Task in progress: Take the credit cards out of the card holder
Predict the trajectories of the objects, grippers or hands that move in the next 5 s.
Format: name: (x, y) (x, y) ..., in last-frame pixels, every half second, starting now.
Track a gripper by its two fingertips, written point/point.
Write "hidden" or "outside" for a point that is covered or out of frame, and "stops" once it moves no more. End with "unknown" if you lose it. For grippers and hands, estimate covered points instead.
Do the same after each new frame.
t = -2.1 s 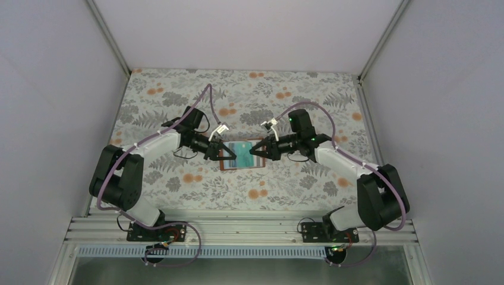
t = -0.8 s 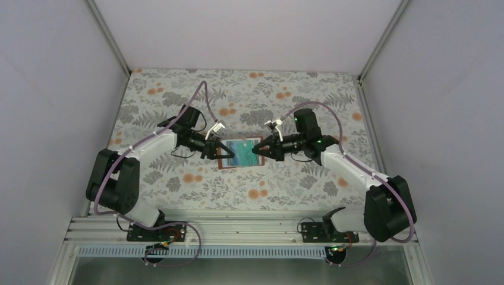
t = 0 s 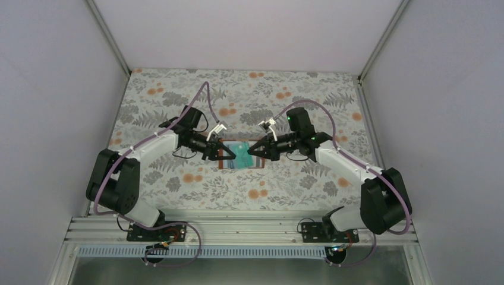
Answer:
brown card holder: (241, 154) (240, 154) (242, 153) (240, 153) (240, 154) (240, 154) (240, 154) (238, 153) (233, 146) stops
teal card: (244, 154) (243, 154) (244, 153) (243, 153) (242, 154) (243, 154) (245, 154) (257, 146) (276, 135) (280, 139) (280, 140)
blue card: hidden hidden hidden hidden hidden hidden hidden (233, 154) (228, 147) stops
robot's left gripper: (235, 155)/(235, 156) (234, 155)/(234, 156) (236, 154)/(236, 154) (234, 154)/(234, 155) (234, 155)/(234, 155) (234, 155)/(233, 156) (233, 155)/(233, 156) (233, 155)/(233, 155) (225, 146)/(226, 147) stops
robot's right gripper: (249, 151)/(249, 151) (246, 154)/(246, 153) (250, 152)/(251, 151) (254, 149)/(256, 147) (246, 153)/(247, 151) (247, 152)/(247, 152) (249, 152)/(249, 152) (257, 149)/(257, 148) (284, 127)/(285, 127) (284, 139)/(286, 139) (276, 125)/(293, 123)

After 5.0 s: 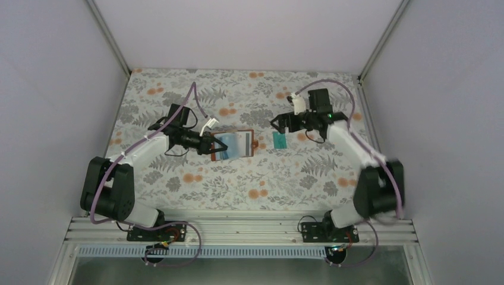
robot's right gripper: (270, 123)/(288, 118) (227, 143)/(243, 129) (227, 151)/(238, 144) (234, 149)/(235, 148) (236, 152)/(237, 150) (275, 130)/(285, 129) (229, 150)/(232, 144) (241, 136)/(246, 134) (242, 141)/(245, 138) (236, 138)/(240, 133) (237, 151)/(240, 147)

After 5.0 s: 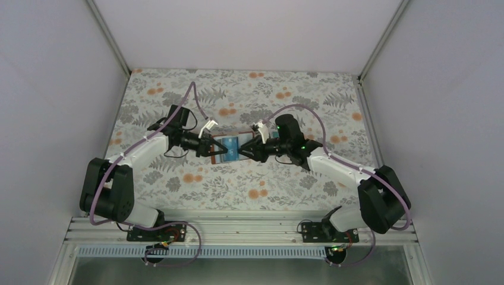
blue card: (230, 149) (232, 151) (235, 153) stops
robot's right gripper: (239, 151)/(241, 148) (238, 153)/(238, 152) (242, 153)/(242, 153) (243, 154)/(244, 152) (248, 151)/(248, 150) (244, 157)/(244, 153) (242, 157)/(242, 157) (243, 158)/(244, 157) (247, 157)/(247, 157) (248, 157)/(248, 156) (244, 156)/(244, 156)

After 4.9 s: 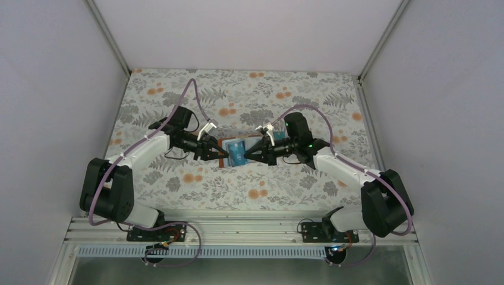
brown card holder: (240, 151) (241, 151) (242, 151) (241, 150) (237, 144) (227, 135) (227, 134) (228, 134) (230, 137) stops
blue card: (238, 154) (239, 153) (242, 152) (243, 151) (255, 143) (270, 136) (258, 140) (256, 143) (256, 143) (256, 143) hidden
robot's left gripper: (229, 153)/(228, 155) (229, 153)/(229, 154) (229, 154)/(229, 155) (229, 154)/(229, 155) (225, 146)/(225, 147) (217, 138)/(218, 139) (217, 137)/(217, 138) (217, 138)/(218, 138) (220, 139)/(220, 140) stops
robot's right gripper: (244, 156)/(244, 156) (245, 155)/(245, 155) (249, 154)/(249, 153) (246, 154)/(246, 153) (266, 137)/(266, 137) (273, 137)/(273, 138) (261, 142)/(261, 142) (259, 137)/(265, 139) (237, 125)/(252, 116) (222, 143)/(239, 131) (222, 155)/(237, 139)

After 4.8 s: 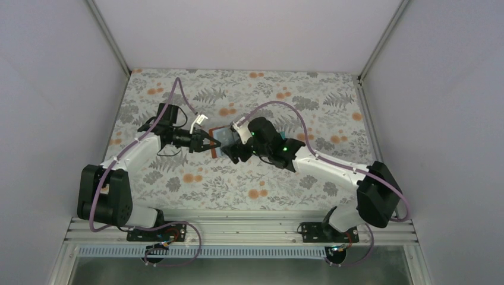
black VIP card: (224, 141) (224, 140) (223, 140) (225, 142) (225, 140) (226, 141) (228, 147) (228, 149) stops
robot's right gripper: (222, 149)/(238, 135) (220, 149)/(235, 136) (227, 143)/(231, 140) (234, 143)/(235, 142) (263, 130)/(273, 129) (226, 146)/(231, 138) (236, 144)/(239, 140) (235, 147)/(235, 147) (237, 146)/(237, 145) (239, 146)/(239, 145) (236, 153)/(238, 149)

